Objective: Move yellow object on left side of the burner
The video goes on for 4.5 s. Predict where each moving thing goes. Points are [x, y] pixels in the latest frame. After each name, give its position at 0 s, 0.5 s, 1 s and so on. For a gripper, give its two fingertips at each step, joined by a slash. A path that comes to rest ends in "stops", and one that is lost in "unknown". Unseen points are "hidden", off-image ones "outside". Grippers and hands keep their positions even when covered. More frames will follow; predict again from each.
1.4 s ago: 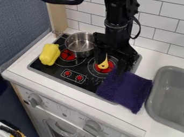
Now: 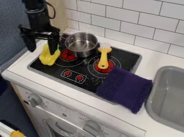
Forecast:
yellow toy bell pepper: [50, 54] [50, 54] [50, 54] [54, 54] [56, 49] [103, 43] [126, 45] [123, 56] stops
black robot gripper: [32, 52]/[52, 55] [33, 56]/[53, 59] [39, 57]/[59, 60] [44, 58]/[60, 61] [47, 54]/[63, 56] [94, 45]/[110, 50] [115, 47]/[132, 53] [113, 53]/[132, 60] [110, 57]/[130, 63] [109, 45]/[129, 52]

